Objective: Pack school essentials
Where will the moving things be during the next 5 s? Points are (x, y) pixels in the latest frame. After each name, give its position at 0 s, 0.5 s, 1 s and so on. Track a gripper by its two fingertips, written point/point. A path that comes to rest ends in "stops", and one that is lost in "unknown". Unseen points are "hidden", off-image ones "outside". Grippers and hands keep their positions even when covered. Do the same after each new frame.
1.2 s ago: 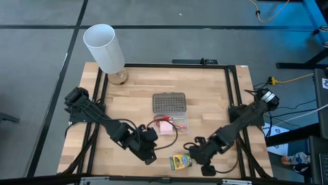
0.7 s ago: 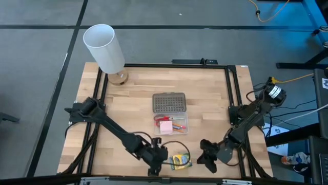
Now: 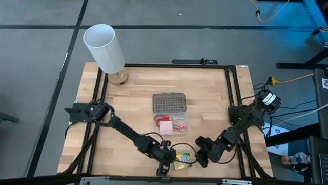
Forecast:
yellow crayon box: (181, 161) (181, 162) (181, 160) (181, 155) (180, 149) (179, 142) (177, 130) (176, 123) (175, 121) stops
robot's left gripper: (172, 163)/(172, 163) (173, 161)/(173, 161) (173, 158)/(173, 158) (172, 154)/(172, 154) (171, 150)/(171, 150) (170, 138)/(170, 138) (167, 125)/(167, 125) (166, 124)/(166, 124) (164, 116)/(164, 118) (151, 112)/(151, 114) (129, 107)/(130, 109)
robot's right gripper: (195, 156)/(196, 155) (189, 158)/(190, 157) (188, 158)/(189, 156) (186, 153)/(187, 152) (186, 150)/(186, 149) (185, 141)/(185, 140) (181, 131)/(181, 130) (182, 124)/(183, 123) (183, 122)/(184, 121) (189, 117)/(189, 115) (199, 116)/(198, 114)

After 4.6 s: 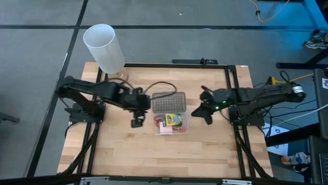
robot's left gripper: (148, 110)/(148, 112) (128, 107)/(128, 109) (130, 105)/(130, 106) (131, 106)/(131, 108) (132, 109)/(132, 111) stops
robot's right gripper: (191, 116)/(191, 115) (199, 115)/(198, 114) (197, 111)/(197, 109) (194, 109)/(194, 107) (190, 111)/(189, 109) (190, 117)/(190, 115) (200, 119)/(199, 118) (210, 121)/(209, 119) stops

